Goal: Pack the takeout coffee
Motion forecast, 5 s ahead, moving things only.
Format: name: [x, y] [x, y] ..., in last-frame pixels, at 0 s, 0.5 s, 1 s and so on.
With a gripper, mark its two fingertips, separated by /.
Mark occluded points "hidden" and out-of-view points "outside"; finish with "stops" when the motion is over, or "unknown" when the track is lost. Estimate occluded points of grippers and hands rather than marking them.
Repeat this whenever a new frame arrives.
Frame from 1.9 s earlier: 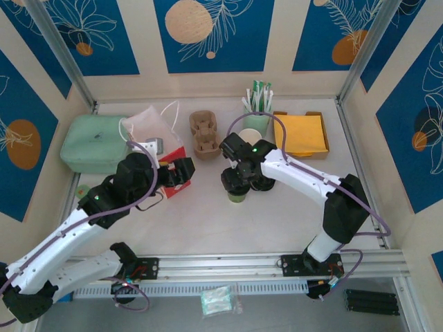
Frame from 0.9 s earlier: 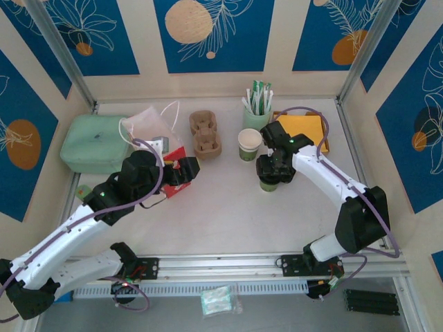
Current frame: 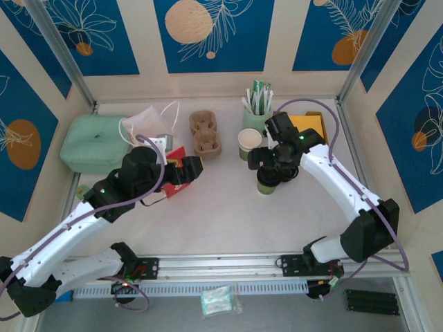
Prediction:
robot's left gripper: [178, 162]/[201, 160] [160, 146]/[183, 149] [133, 151]/[160, 151] [136, 153]/[163, 154] [141, 155]/[168, 156] [143, 154]/[171, 155] stops
robot's right gripper: [255, 164]/[280, 162] [224, 152]/[242, 155] [218, 154]/[227, 159] [216, 157]/[222, 161] [215, 153]/[221, 157] [216, 151]/[220, 154] [216, 150]/[219, 152] [214, 148]/[218, 151] [213, 148]/[218, 152] [213, 150]/[218, 154] [211, 152]/[219, 157]

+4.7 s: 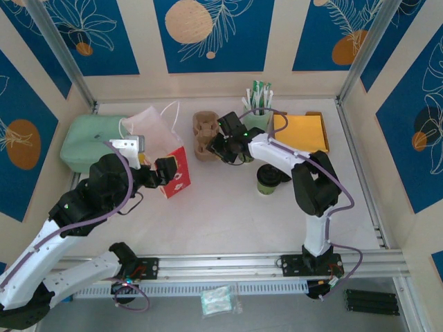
brown pulp cup carrier: [207, 134] [207, 134] [207, 134] [205, 135] [205, 136] [206, 135] [206, 131] [208, 129] [208, 125] [212, 153] [215, 182]
robot's left gripper: [145, 156]/[172, 157] [145, 156]/[172, 157] [145, 156]/[172, 157] [145, 156]/[172, 157] [146, 156]/[173, 157] [147, 156]/[175, 158] [148, 156]/[175, 158] [149, 156]/[176, 158] [149, 156]/[176, 158] [150, 156]/[177, 157] [155, 156]/[182, 157]
robot's right gripper: [211, 150]/[218, 155] [213, 152]/[221, 157] [216, 152]/[221, 155] [218, 153]/[219, 153] [219, 150]/[219, 150] [217, 143]/[218, 143] [214, 132]/[214, 132] [213, 129]/[213, 129] [211, 124]/[212, 124] [220, 158]/[220, 158] [222, 187]/[222, 187]

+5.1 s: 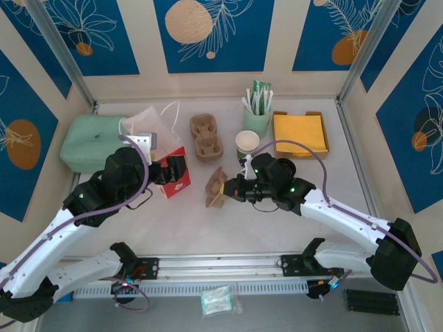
brown pulp cup carrier: [216, 187] [219, 190] [222, 192] [224, 193] [224, 193] [224, 193] [224, 193] [224, 193] [224, 192] [223, 192] [226, 185]
robot's left gripper: [155, 156]/[182, 157] [157, 155]/[183, 156] [159, 155]/[185, 156] [150, 157]/[176, 159] [141, 162]/[168, 163] [141, 163]/[167, 164] [141, 163]/[168, 164] [143, 163]/[169, 164] [143, 163]/[169, 164] [143, 163]/[169, 164] [143, 151]/[170, 153]
robot's right gripper: [222, 190]/[222, 190] [229, 203]/[231, 204] [231, 201]/[243, 203] [217, 189]/[238, 184] [208, 189]/[230, 176] [213, 191]/[228, 183] [219, 194]/[230, 189] [219, 195]/[230, 190] [221, 195]/[231, 190] [221, 196]/[230, 192] [223, 191]/[229, 188]

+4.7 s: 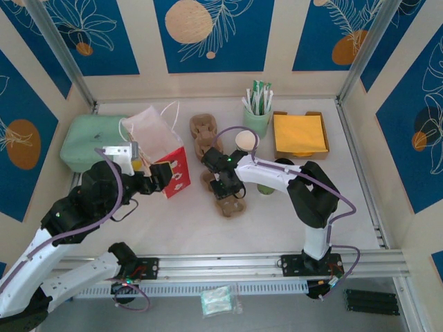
brown pulp cup carrier: [223, 192] [228, 180] [233, 167] [236, 166] [239, 164] [244, 162] [248, 160] [251, 156] [253, 142] [234, 121] [192, 132]
red patterned paper bag: [159, 151] [159, 151] [159, 151] [159, 151] [159, 151] [160, 153] [171, 162] [187, 174] stops
robot's left gripper: [143, 162]/[169, 163] [148, 142]/[176, 146] [163, 130]/[192, 142] [166, 141]/[192, 152] [170, 149]/[195, 161] [178, 159]/[200, 170] [194, 165]/[215, 176] [217, 178]/[237, 192] [207, 153]/[230, 167] [136, 140]/[167, 147] [133, 152]/[163, 154]
robot's right gripper: [222, 195]/[229, 192] [222, 185]/[229, 183] [231, 170]/[238, 169] [234, 168]/[241, 167] [237, 167]/[244, 166] [242, 165]/[248, 164] [246, 161]/[252, 161] [248, 160]/[255, 160] [254, 144]/[261, 144] [233, 120]/[241, 119] [191, 138]/[198, 135]

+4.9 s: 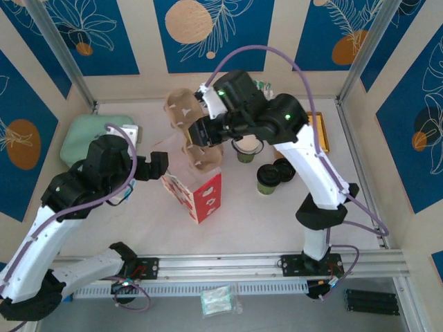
brown pulp cup carrier: [193, 130] [188, 140] [183, 150] [184, 156] [185, 158] [182, 154] [183, 155] [185, 158] [186, 160] [185, 164] [184, 167]
robot's left gripper: [132, 151]/[162, 154] [147, 155]/[164, 156] [154, 159]/[155, 159] [154, 163]/[154, 163] stops
robot's right gripper: [193, 134]/[200, 131] [186, 145]/[193, 141] [180, 153]/[187, 150] [183, 158]/[190, 153] [185, 161]/[192, 157] [180, 152]/[186, 148] [182, 156]/[189, 152] [184, 158]/[190, 154] [186, 162]/[192, 157] [185, 166]/[191, 161] [186, 169]/[190, 165]

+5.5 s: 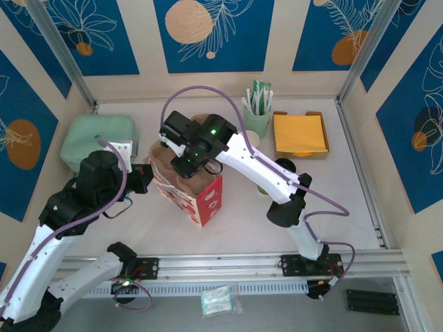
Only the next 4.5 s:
brown pulp cup carrier: [183, 168] [184, 169] [187, 174] [189, 176] [192, 179] [194, 179] [196, 181] [196, 185] [197, 188] [198, 192]
red patterned paper bag: [188, 180] [189, 181] [190, 185] [191, 186] [193, 187] stops
robot's right gripper: [184, 170]/[189, 165] [185, 172]/[190, 167] [189, 177]/[193, 172] [189, 178]/[193, 173] [192, 183]/[196, 178] [193, 183]/[198, 179] [195, 183]/[200, 178] [197, 189]/[201, 184] [197, 194]/[201, 190] [198, 199]/[204, 195]

